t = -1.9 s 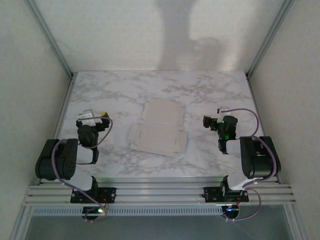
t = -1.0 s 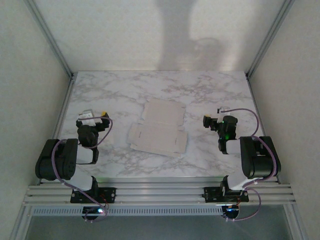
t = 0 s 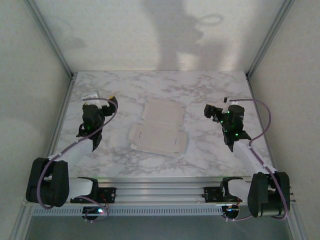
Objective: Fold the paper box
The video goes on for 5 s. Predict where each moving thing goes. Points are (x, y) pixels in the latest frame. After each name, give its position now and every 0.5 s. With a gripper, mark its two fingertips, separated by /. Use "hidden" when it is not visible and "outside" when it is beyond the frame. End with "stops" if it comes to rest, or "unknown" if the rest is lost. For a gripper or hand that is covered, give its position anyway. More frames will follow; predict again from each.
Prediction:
flat cardboard box blank: (160, 128) (160, 128) (160, 128) (160, 128) (162, 129) (166, 129) (168, 129) (168, 129) (168, 129) (167, 129) (165, 128)
robot's left gripper: (93, 101)/(111, 97) (115, 117)/(129, 111) (139, 132)/(150, 122) (150, 139)/(159, 128) (151, 140)/(162, 129) (144, 135)/(156, 125) (144, 115)/(156, 105) (148, 131)/(161, 123) (150, 139)/(164, 131) (145, 139)/(159, 131) (138, 130)/(151, 122)
robot's right gripper: (209, 106)/(225, 109) (192, 117)/(204, 123) (170, 107)/(184, 111) (163, 102)/(177, 106) (166, 108)/(181, 111) (174, 120)/(189, 124) (170, 129)/(185, 134) (175, 109)/(190, 113) (174, 109)/(188, 112) (173, 113)/(187, 117) (172, 125)/(188, 129)

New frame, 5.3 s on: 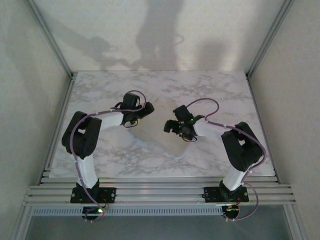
robot's left gripper: (139, 117)/(152, 110) (141, 107)/(154, 99) (143, 128)/(156, 120) (146, 125)/(159, 117) (150, 115)/(162, 109) (135, 99)/(148, 95) (136, 107)/(147, 104) (138, 118)/(147, 115) (141, 124)/(154, 120) (146, 124)/(158, 120) (150, 124)/(162, 121)
robot's right gripper: (167, 130)/(183, 135) (166, 126)/(181, 129) (168, 126)/(183, 128) (171, 134)/(186, 137) (159, 145)/(174, 149) (168, 127)/(184, 127) (171, 128)/(186, 128) (166, 134)/(180, 137) (165, 138)/(179, 141) stops

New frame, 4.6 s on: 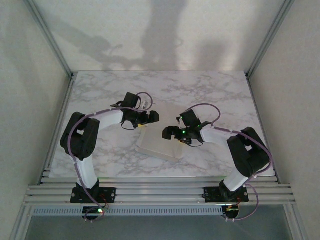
robot's left gripper: (146, 124)/(158, 120) (151, 124)/(163, 121) (151, 125)/(164, 122) (147, 116)/(160, 112) (145, 115)/(158, 111) (148, 119)/(161, 115) (151, 122)/(163, 119) (151, 122)/(164, 119) (144, 107)/(157, 105) (141, 103)/(150, 103) (143, 105)/(149, 105)

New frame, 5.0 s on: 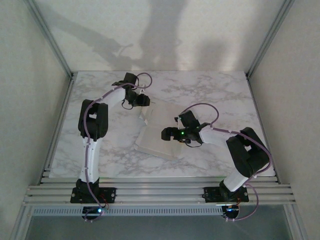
flat cardboard box blank: (165, 130) (165, 130) (166, 130) (166, 135) (166, 140) (166, 140) (166, 140) (165, 140) (162, 140) (166, 140) (166, 140)
robot's left gripper: (143, 105)/(149, 105) (145, 106)/(149, 106) (148, 107)/(149, 107) (153, 105)/(153, 105) (157, 109)/(158, 110) (158, 110)/(158, 110) (159, 109)/(159, 109) (159, 109)/(159, 109) (160, 109)/(160, 109) (158, 100)/(161, 101) (167, 100)/(171, 100)
robot's right gripper: (163, 137)/(177, 139) (163, 137)/(177, 139) (164, 138)/(177, 140) (176, 124)/(187, 123) (179, 108)/(187, 106) (178, 113)/(185, 112) (177, 114)/(182, 113) (179, 115)/(180, 115) (178, 116)/(178, 116) (181, 116)/(181, 116) (181, 115)/(181, 115)

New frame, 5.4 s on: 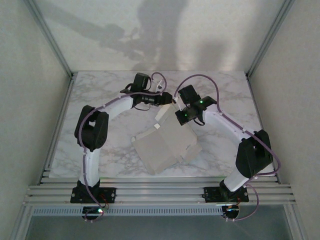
flat cardboard box blank: (166, 140) (166, 140) (166, 140) (166, 140) (166, 140) (166, 140) (167, 140) (171, 140) stops
robot's left gripper: (170, 103)/(175, 102) (171, 101)/(176, 100) (171, 104)/(175, 104) (173, 110)/(176, 110) (175, 112)/(178, 112) (177, 114)/(180, 113) (167, 108)/(171, 107) (147, 108)/(152, 107) (149, 106)/(153, 108) (156, 105)/(158, 109) (160, 111)/(160, 114)

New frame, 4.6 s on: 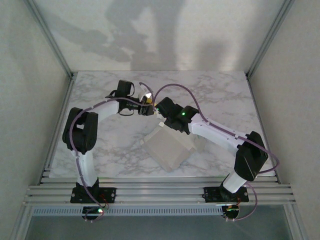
flat cardboard box blank: (174, 140) (173, 140) (174, 139) (177, 139) (182, 135) (184, 134) (183, 133) (180, 130) (179, 131) stops
robot's left gripper: (156, 106)/(159, 110) (160, 112)/(160, 114) (161, 113)/(161, 113) (162, 109)/(163, 110) (162, 110)/(163, 110) (162, 110)/(162, 111) (163, 111)/(163, 111) (163, 112)/(164, 113) (162, 115)/(162, 115) stops
robot's right gripper: (176, 115)/(176, 115) (176, 116)/(176, 116) (176, 117)/(176, 116) (175, 118)/(183, 110) (173, 135)/(175, 134) (178, 150)/(178, 150) (175, 150)/(175, 150) (172, 147)/(172, 147) (171, 147)/(171, 147) stops

